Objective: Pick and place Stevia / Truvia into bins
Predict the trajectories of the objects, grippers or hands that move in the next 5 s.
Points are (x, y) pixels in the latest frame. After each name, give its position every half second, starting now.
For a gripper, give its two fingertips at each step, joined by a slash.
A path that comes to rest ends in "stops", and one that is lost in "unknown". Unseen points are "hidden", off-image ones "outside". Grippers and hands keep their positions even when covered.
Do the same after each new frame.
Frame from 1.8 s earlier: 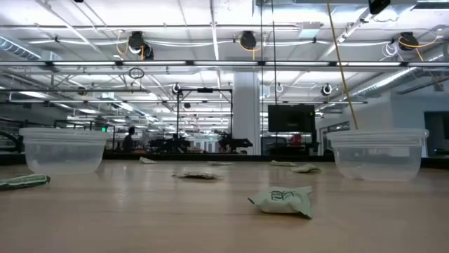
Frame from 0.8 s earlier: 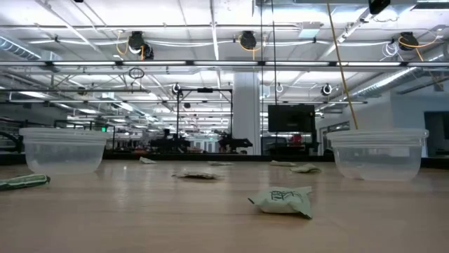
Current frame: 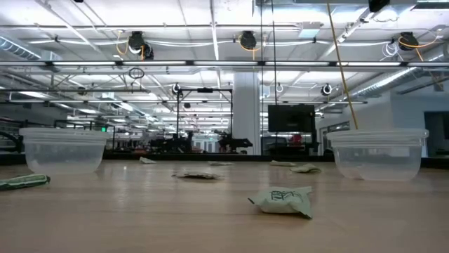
pale green sweetener packet: (283, 164) (283, 164) (283, 164) (283, 164) (283, 164) (283, 164) (283, 164) (282, 146) (280, 103) (371, 67) (377, 114)
robot's left gripper: outside outside outside (125, 12)/(126, 9) (141, 30)/(143, 29) (142, 31)/(145, 30) (141, 33)/(144, 32) stops
robot's right gripper: outside outside outside (275, 41)/(277, 41) (271, 116)/(274, 117) (274, 153)/(278, 152) (269, 163)/(272, 161) (273, 165)/(274, 164) (270, 86)/(270, 86) (356, 52)/(356, 52) (358, 121)/(358, 121)

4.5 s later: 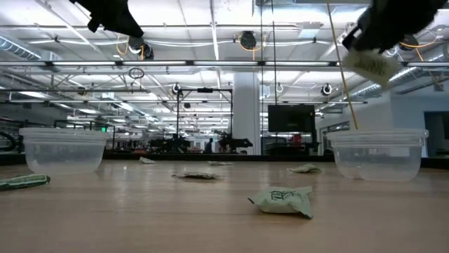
pale green sweetener packet: (371, 67) (377, 114) (384, 161) (384, 164) (384, 167) stops
robot's left gripper: (141, 35)/(143, 34) (141, 35)/(143, 34) (141, 35)/(143, 34) (141, 35)/(143, 34) (146, 52)/(148, 51) (144, 123)/(147, 122) (144, 153)/(146, 152) (142, 154)/(145, 154) (138, 157)/(141, 157) (142, 159)/(145, 158) (143, 158)/(146, 158)
robot's right gripper: (356, 52)/(356, 52) (358, 121)/(358, 121) (361, 154)/(361, 154) (355, 140)/(352, 142) (318, 33)/(316, 35) (307, 59)/(308, 59) (305, 67)/(306, 67) stops

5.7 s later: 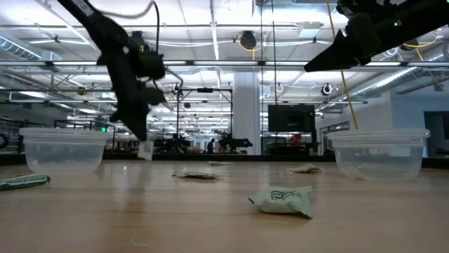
white and green sweetener packet: (145, 150) (73, 121) (70, 126) (61, 154) (62, 163) stops
pale green sweetener packet: (305, 169) (305, 169) (305, 169) (305, 169) (305, 169) (305, 169) (305, 169) (305, 169) (305, 169) (305, 168) (315, 162)
robot's left gripper: (144, 139)/(144, 139) (73, 100)/(73, 100) (72, 122)/(72, 122) (61, 148)/(61, 148) (66, 154)/(65, 154) (82, 133)/(79, 131) (146, 74)/(145, 73) (164, 74)/(164, 74) (162, 79)/(163, 79) stops
robot's right gripper: (306, 68)/(306, 68) (306, 68)/(306, 68) (306, 68)/(306, 68) (306, 67)/(306, 68) (305, 67)/(306, 67) (302, 73)/(304, 74) (293, 98)/(293, 101) (297, 121)/(296, 125) (299, 153)/(300, 156) (304, 167)/(306, 168) (305, 154)/(305, 154)

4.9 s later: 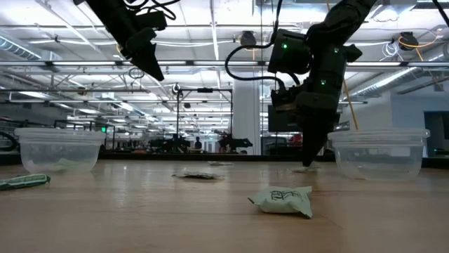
pale green sweetener packet: (304, 168) (358, 136) (376, 136) (373, 153) (377, 164) stops
white and green sweetener packet: (220, 164) (220, 164) (220, 164) (220, 164) (220, 164) (220, 164) (220, 164) (221, 163) (222, 163) (222, 162) (198, 117)
robot's left gripper: (162, 79)/(163, 79) (162, 79)/(163, 79) (164, 77)/(165, 77) (165, 77)/(166, 77) (169, 74)/(170, 73) (185, 78)/(186, 77) (209, 128)/(212, 127) (208, 152)/(212, 151) (210, 163)/(213, 163) (213, 162)/(213, 162) (203, 102)/(203, 102)
robot's right gripper: (304, 164)/(304, 165) (353, 92)/(353, 92) (371, 141)/(371, 141) (368, 142)/(368, 142) (372, 147)/(368, 150) (327, 66)/(323, 71) (300, 59)/(299, 63) (304, 61)/(304, 64) stops

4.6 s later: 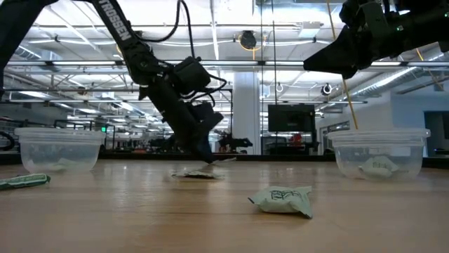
white and green sweetener packet: (222, 162) (192, 105) (75, 97) (68, 135) (65, 157) stops
robot's left gripper: (213, 160)/(213, 160) (187, 91)/(187, 91) (80, 82)/(80, 82) (70, 129)/(70, 129) (63, 142)/(63, 141) (75, 127)/(75, 123) (151, 26)/(150, 22) (170, 61)/(168, 58) (186, 113)/(185, 110) (204, 142)/(201, 139) (195, 163)/(187, 158)
robot's right gripper: (305, 63)/(304, 66) (305, 63)/(304, 66) (305, 64)/(305, 67) (305, 64)/(305, 67) (305, 66)/(305, 69) (304, 72)/(304, 75) (305, 71)/(304, 74) (306, 70)/(303, 75) (307, 70)/(303, 75) (306, 70)/(302, 75) (299, 67)/(298, 72)

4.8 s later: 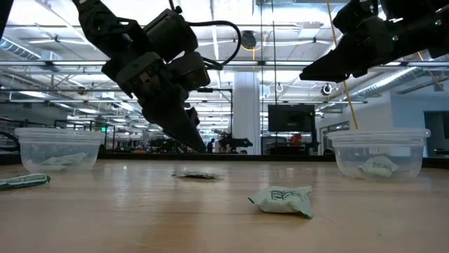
flat sweetener packet: (197, 176) (192, 173) (187, 170) (180, 168) (170, 168) (160, 168) (151, 160) (144, 140) (137, 120) (89, 129) (58, 154)
robot's left gripper: (203, 148)/(197, 142) (195, 170)/(187, 168) (184, 177)/(178, 178) (170, 162)/(168, 165) (164, 167)/(164, 167) (144, 117)/(144, 117) (160, 152)/(156, 154) (158, 166)/(157, 167) (142, 132)/(142, 132) (72, 127)/(72, 127) (69, 139)/(67, 139)
robot's right gripper: (303, 71)/(300, 76) (296, 61)/(294, 64) (293, 58)/(292, 62) (295, 67)/(294, 70) (295, 68)/(294, 72) (295, 69)/(295, 72) (294, 62)/(293, 65) (293, 61)/(293, 64) (294, 62)/(293, 65) (295, 67)/(294, 71) (295, 67)/(294, 71)

